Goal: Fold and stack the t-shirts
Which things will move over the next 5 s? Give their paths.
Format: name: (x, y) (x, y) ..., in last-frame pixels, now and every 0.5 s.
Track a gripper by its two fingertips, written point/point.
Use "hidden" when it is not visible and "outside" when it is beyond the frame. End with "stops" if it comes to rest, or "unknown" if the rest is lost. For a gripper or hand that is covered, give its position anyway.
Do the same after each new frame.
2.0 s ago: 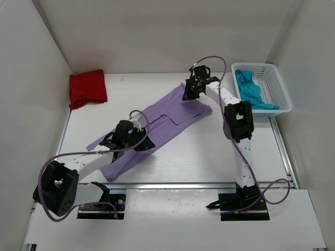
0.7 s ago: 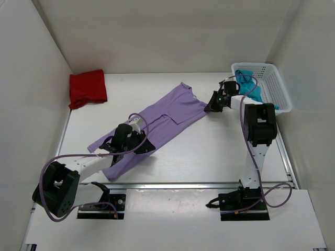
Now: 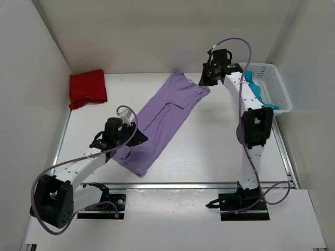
purple t-shirt: (160, 122) (160, 122) (160, 122) (184, 127) (184, 127) (184, 128) (184, 134) (186, 121) (187, 114) stops
robot's left gripper: (145, 139)/(148, 138) (139, 143)/(142, 143) (138, 145)/(141, 144) (146, 156)/(150, 156) (152, 168)/(159, 169) (160, 171)/(161, 172) (154, 178)/(154, 178) (162, 133)/(162, 133) (164, 111)/(164, 111) (157, 110)/(161, 108) (166, 137)/(168, 136)
robot's right gripper: (199, 84)/(199, 84) (171, 149)/(176, 149) (163, 143)/(163, 143) (200, 141)/(207, 143) (205, 166)/(210, 168) (204, 173)/(204, 173) (199, 177)/(199, 177) (208, 139)/(208, 139) (208, 117)/(208, 117) (208, 111)/(210, 112) (179, 123)/(179, 123)

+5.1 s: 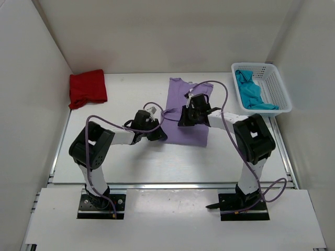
purple t-shirt: (187, 113) (184, 111) (184, 111) (184, 111) (181, 118) (181, 119) (181, 120) (181, 122) (180, 122) (182, 118) (182, 112)
robot's left gripper: (165, 137)/(167, 137) (164, 147)/(165, 147) (161, 137)/(164, 137) (162, 137)/(164, 136) (151, 150)/(156, 149) (153, 150)/(159, 149) (158, 148)/(160, 148) (153, 155)/(153, 155) (153, 130)/(153, 130) (158, 103)/(158, 103) (156, 95)/(159, 93)
robot's right gripper: (178, 124)/(178, 124) (179, 117)/(179, 117) (185, 101)/(185, 101) (192, 136)/(192, 136) (197, 143)/(200, 144) (203, 148)/(207, 150) (202, 148)/(202, 148) (199, 161)/(199, 161) (204, 136)/(204, 136) (205, 104)/(205, 104) (202, 94)/(204, 95)

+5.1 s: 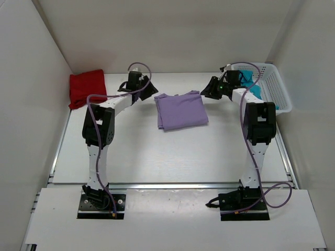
purple t-shirt: (182, 111) (182, 111) (178, 117) (158, 105) (137, 92) (116, 79) (91, 94) stops
robot's left gripper: (150, 95)/(157, 90) (173, 119)/(177, 118) (159, 132)/(167, 128) (149, 122)/(159, 117) (173, 109)/(173, 109) (121, 70)/(121, 70) (90, 110)/(93, 96) (125, 96)/(136, 87) (172, 148)/(182, 149) (164, 150)/(173, 151) (158, 142)/(167, 142)
robot's right gripper: (201, 93)/(204, 95) (193, 113)/(193, 113) (192, 124)/(192, 124) (190, 122)/(195, 123) (195, 129)/(199, 129) (197, 134)/(200, 134) (189, 141)/(195, 141) (210, 105)/(210, 105) (246, 87)/(253, 90) (247, 95)/(256, 97) (251, 95)/(251, 95)

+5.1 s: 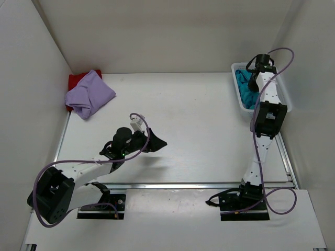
teal t-shirt: (251, 92) (235, 77) (193, 111) (177, 143) (188, 118) (188, 119) (188, 118) (185, 118) (181, 134) stops
robot's left gripper: (158, 142)/(166, 143) (154, 132)/(162, 131) (135, 128)/(142, 124) (135, 134)/(144, 130) (150, 147)/(162, 149) (155, 147)/(169, 151) (164, 143)/(166, 144) (135, 135)/(141, 131) (135, 145)/(143, 142) (148, 152)/(156, 151) (138, 139)/(142, 136)
robot's right gripper: (253, 89)/(253, 89) (247, 38)/(248, 38) (211, 65)/(211, 65) (195, 93)/(195, 93) (201, 95)/(203, 96) (210, 138)/(217, 140) (213, 141)/(213, 141) (222, 120)/(222, 120) (199, 164)/(206, 161) (216, 148)/(220, 149) (210, 159)/(213, 160)

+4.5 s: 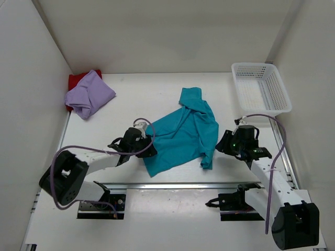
teal t-shirt: (181, 134) (179, 133) (177, 129) (185, 133) (187, 134) (184, 131) (180, 126) (176, 122) stops
robot's left gripper: (150, 152)/(157, 152) (137, 138)/(141, 135) (135, 115)/(138, 112) (145, 143)/(149, 140) (160, 135)/(165, 134) (157, 141)/(159, 139) (135, 119)/(137, 116) (148, 139)/(152, 137) (135, 136)/(144, 131) (127, 148)/(132, 145) (123, 153)/(130, 148)
robot's right gripper: (216, 147)/(219, 148) (209, 158)/(213, 159) (202, 142)/(202, 142) (222, 151)/(224, 152) (219, 147)/(223, 148) (218, 148)/(223, 150) (200, 126)/(207, 127) (214, 141)/(220, 142) (210, 152)/(214, 153) (207, 152)/(210, 153) (207, 152)/(209, 153)

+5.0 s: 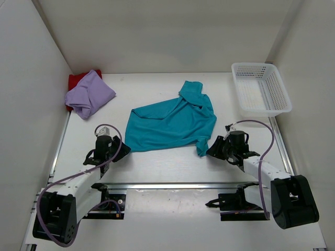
teal t-shirt: (175, 122) (175, 122) (178, 117) (183, 112) (187, 109) (173, 128) (173, 71) (166, 82) (167, 99) (168, 110) (170, 114)
robot's left gripper: (123, 153)/(130, 148) (127, 151)/(128, 151) (126, 134)/(126, 134) (124, 100)/(124, 100) (95, 60)/(95, 60) (113, 79)/(113, 79) (93, 39)/(93, 39) (106, 92)/(106, 92) (116, 139)/(116, 139) (118, 141)/(118, 141) (115, 130)/(115, 130)
robot's right gripper: (207, 152)/(209, 153) (207, 152)/(209, 153) (210, 144)/(210, 144) (240, 93)/(240, 93) (262, 40)/(262, 40) (223, 61)/(223, 61) (246, 13)/(246, 13) (228, 98)/(228, 98) (224, 145)/(224, 145) (221, 145)/(221, 145) (220, 116)/(220, 116)

